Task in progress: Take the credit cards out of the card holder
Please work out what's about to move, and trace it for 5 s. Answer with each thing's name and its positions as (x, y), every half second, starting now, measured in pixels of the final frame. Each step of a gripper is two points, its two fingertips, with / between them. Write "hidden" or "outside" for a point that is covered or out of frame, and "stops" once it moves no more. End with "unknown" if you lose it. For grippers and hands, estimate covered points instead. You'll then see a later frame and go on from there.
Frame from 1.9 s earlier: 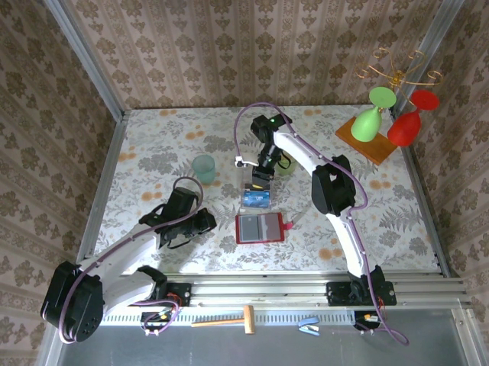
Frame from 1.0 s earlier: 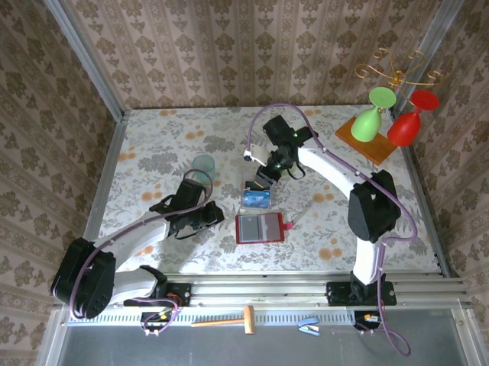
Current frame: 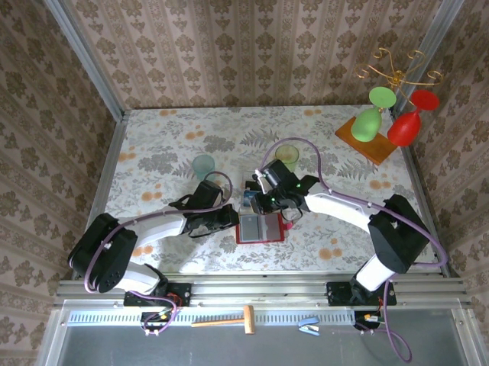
robot's right gripper: (254, 206)/(259, 204) (258, 218)/(263, 218) (251, 219)/(257, 220) (249, 221)/(256, 222) (246, 226)/(254, 228) (247, 228)/(256, 229) (249, 227)/(258, 229) (251, 226)/(260, 228) stops

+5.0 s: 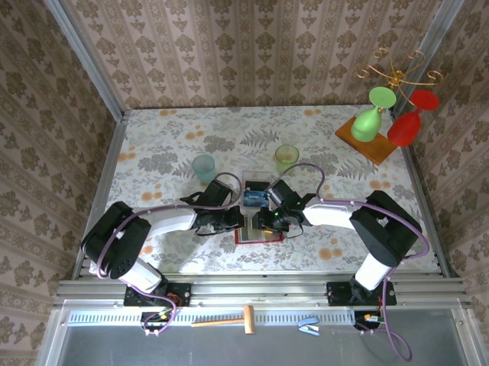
robot's left gripper: (243, 225)/(244, 224) (247, 222)/(248, 222) (248, 222)/(249, 222) (247, 223)/(249, 222) (248, 222)/(250, 221) (248, 221)/(251, 220) (250, 223)/(252, 222) (253, 221)/(257, 220) (264, 214)/(271, 212) (273, 219)/(281, 216) (268, 214)/(276, 211)
robot's right gripper: (254, 226)/(263, 228) (255, 226)/(263, 228) (256, 225)/(264, 227) (256, 225)/(264, 227) (256, 225)/(264, 227) (256, 225)/(264, 227) (257, 225)/(265, 227) (265, 213)/(273, 215) (287, 211)/(297, 214) (289, 218)/(297, 220) (291, 221)/(293, 222)

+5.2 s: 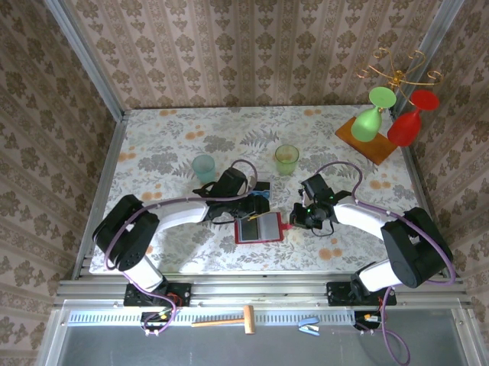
robot's left gripper: (262, 212)/(270, 209) (253, 216)/(261, 213) (247, 217)/(255, 213) (245, 217)/(253, 214) (242, 222)/(250, 219) (241, 222)/(249, 219) (238, 224)/(246, 221) (238, 225)/(245, 222) (237, 225)/(245, 222) (237, 224)/(245, 220) (243, 221)/(244, 221)
robot's right gripper: (291, 223)/(292, 223) (290, 222)/(291, 223) (290, 223)/(292, 224) (290, 223)/(297, 225) (273, 215)/(280, 217) (258, 221)/(264, 222) (252, 223)/(258, 225) (250, 225)/(256, 227) (252, 226)/(259, 228) stops

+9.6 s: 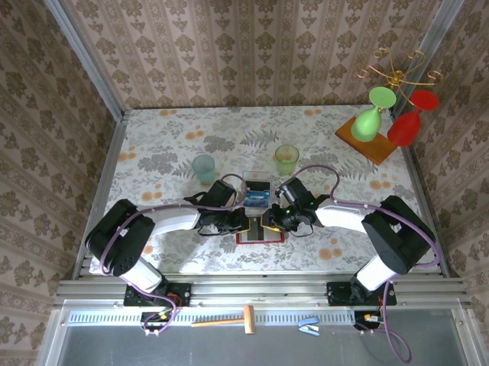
black credit card: (255, 229) (255, 229) (255, 229) (257, 228) (265, 226) (272, 222) (272, 207) (267, 193) (263, 189) (258, 184) (258, 185)
robot's left gripper: (248, 228)/(249, 228) (248, 229)/(248, 229) (248, 229)/(248, 229) (248, 229)/(248, 229) (247, 229)/(248, 229) (247, 230)/(247, 230) (241, 226)/(242, 225) (237, 219)/(238, 219) (232, 217)/(234, 216) (227, 218)/(229, 217) (226, 218)/(228, 217)
robot's right gripper: (263, 224)/(268, 226) (260, 225)/(265, 227) (259, 225)/(262, 227) (261, 224)/(262, 225) (270, 221)/(271, 222) (276, 218)/(276, 218) (277, 203)/(278, 203) (270, 189)/(270, 188) (261, 179)/(261, 179) (258, 176)/(258, 176) (259, 182)/(259, 180)

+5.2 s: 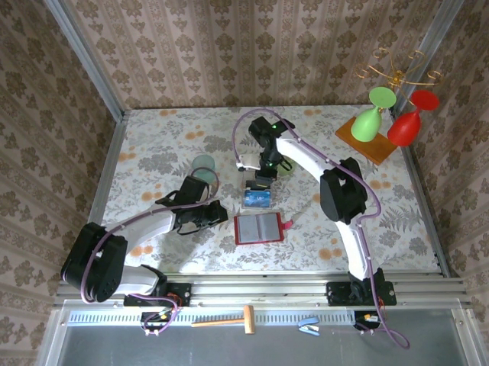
robot's left gripper: (226, 218)/(227, 218) (227, 216)/(228, 215) (233, 217)/(234, 216) (236, 221)/(237, 220) (239, 217)/(239, 216) (240, 224)/(240, 224) stops
robot's right gripper: (261, 183)/(261, 179) (260, 175)/(262, 170) (262, 197)/(267, 194) (266, 210)/(271, 210) (263, 219)/(267, 220) (257, 218)/(261, 220) (253, 221)/(257, 223) (251, 225)/(257, 227) (253, 226)/(259, 228) (256, 226)/(262, 228) (258, 226)/(264, 229)

